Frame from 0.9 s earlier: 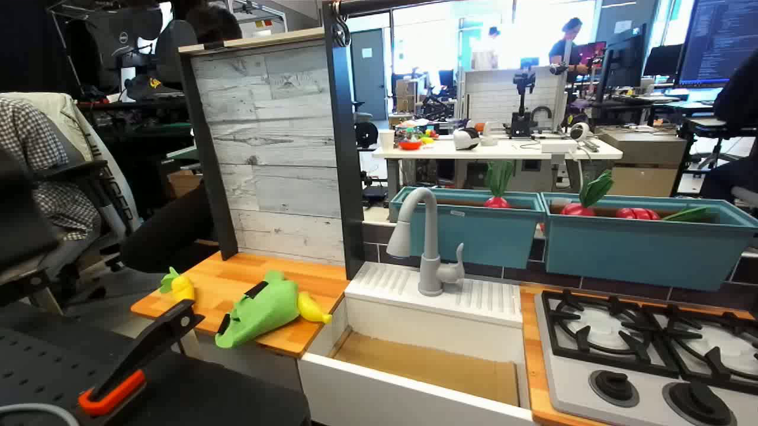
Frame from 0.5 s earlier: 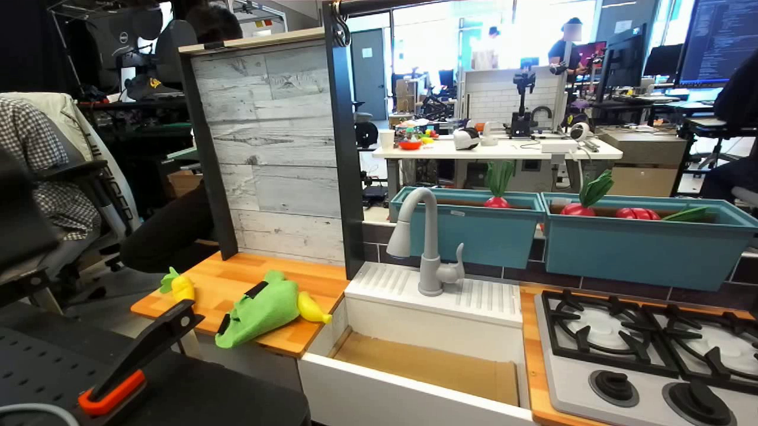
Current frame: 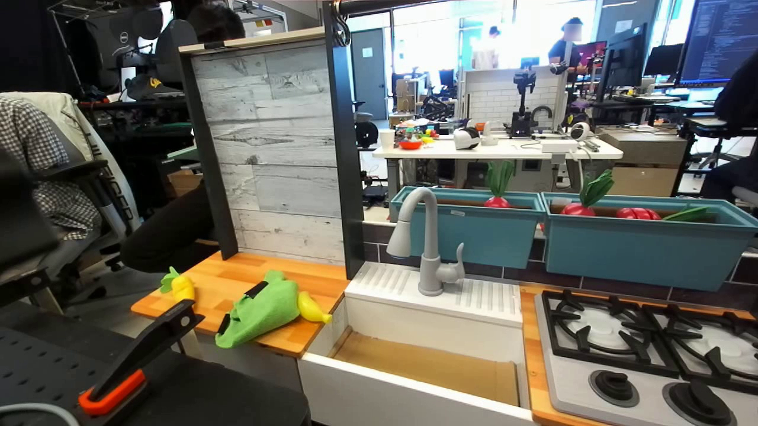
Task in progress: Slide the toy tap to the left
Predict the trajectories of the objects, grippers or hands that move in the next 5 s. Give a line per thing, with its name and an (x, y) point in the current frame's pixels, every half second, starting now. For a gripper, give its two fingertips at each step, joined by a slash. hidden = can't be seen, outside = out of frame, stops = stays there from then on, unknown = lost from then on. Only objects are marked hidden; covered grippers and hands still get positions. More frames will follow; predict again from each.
gripper: outside (174, 54)/(138, 65) (187, 58)/(150, 68) (259, 98)/(222, 101) (336, 166)/(298, 158) (389, 207)/(353, 194) (414, 230)/(381, 213) (412, 236)/(380, 219) (408, 243)/(392, 235) (405, 241)/(394, 236) (398, 240)/(388, 234)

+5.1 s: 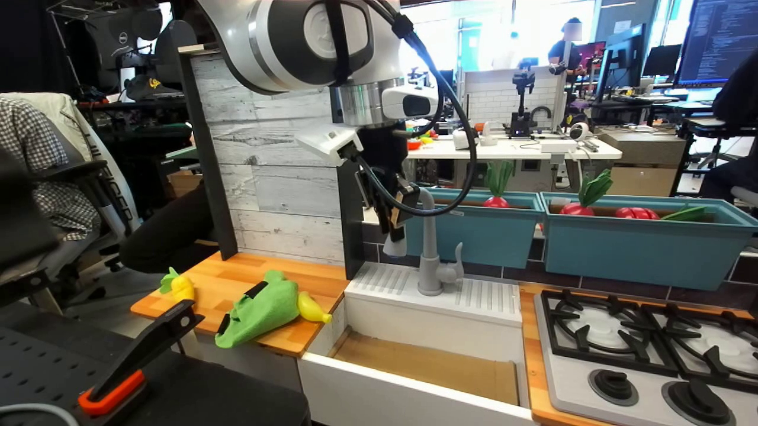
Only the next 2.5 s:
gripper: (397, 240)/(388, 234) (389, 235)/(380, 229) (366, 236)/(360, 229) (372, 245)/(365, 238) (367, 247)/(360, 240) (342, 243)/(333, 236)

